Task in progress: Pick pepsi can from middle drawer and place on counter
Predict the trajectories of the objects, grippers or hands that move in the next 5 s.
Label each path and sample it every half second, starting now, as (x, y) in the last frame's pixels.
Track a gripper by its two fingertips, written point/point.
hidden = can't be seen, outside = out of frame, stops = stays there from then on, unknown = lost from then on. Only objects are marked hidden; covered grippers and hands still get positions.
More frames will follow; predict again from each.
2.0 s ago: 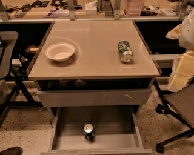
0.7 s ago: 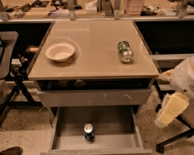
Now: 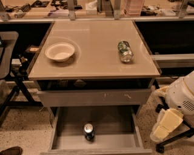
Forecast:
robot gripper: (154, 93)/(154, 139) (140, 103)/(137, 147) (129, 109)/(124, 149) (127, 112)/(121, 151) (122, 116)/(112, 150) (117, 120)/(105, 149) (115, 121)/(104, 150) (110, 118)/(99, 146) (106, 117)/(94, 143) (105, 117)/(93, 143) (103, 116)/(90, 141)

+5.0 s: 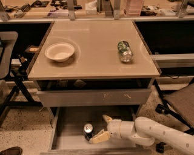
robot gripper: (103, 116)/(90, 141) (103, 116)/(90, 141) (102, 117)/(89, 142) (101, 118)/(88, 143) (95, 117)/(83, 143) (94, 118)/(82, 143) (92, 120)/(79, 145) (89, 121)/(79, 141) (85, 123)/(78, 138) (85, 123)/(79, 136) (84, 123)/(79, 134)

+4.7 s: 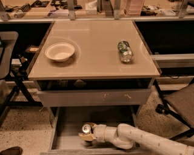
blue pepsi can: (88, 133) (87, 133) (87, 131) (89, 128) (91, 126) (93, 123) (94, 120) (97, 116) (97, 112) (96, 106) (95, 99)
robot gripper: (85, 124)/(79, 134) (84, 123)/(79, 134) (85, 122)/(79, 131) (87, 119)/(81, 128) (88, 116)/(83, 125) (90, 114)/(84, 122) (92, 111)/(85, 119) (94, 106)/(88, 115) (94, 101)/(87, 110) (93, 94)/(86, 106) (92, 86)/(84, 99)

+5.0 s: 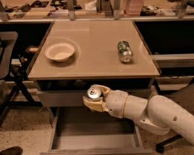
blue pepsi can: (95, 99) (95, 96) (96, 85) (99, 70) (99, 65) (96, 62) (94, 55) (92, 50) (92, 50) (92, 51) (93, 52)
robot gripper: (92, 86)/(84, 99) (92, 83)/(83, 96) (93, 72)/(85, 85) (95, 57)/(87, 70) (95, 52)/(87, 65) (93, 49)/(85, 61) (91, 43)/(83, 54) (90, 38)/(82, 48) (90, 39)/(82, 48) (91, 40)/(83, 49) (91, 41)/(84, 49)

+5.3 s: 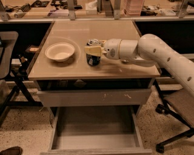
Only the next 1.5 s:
robot gripper: (92, 42)/(84, 49) (92, 42)/(84, 49) (92, 42)/(84, 50) (96, 41)/(83, 56)

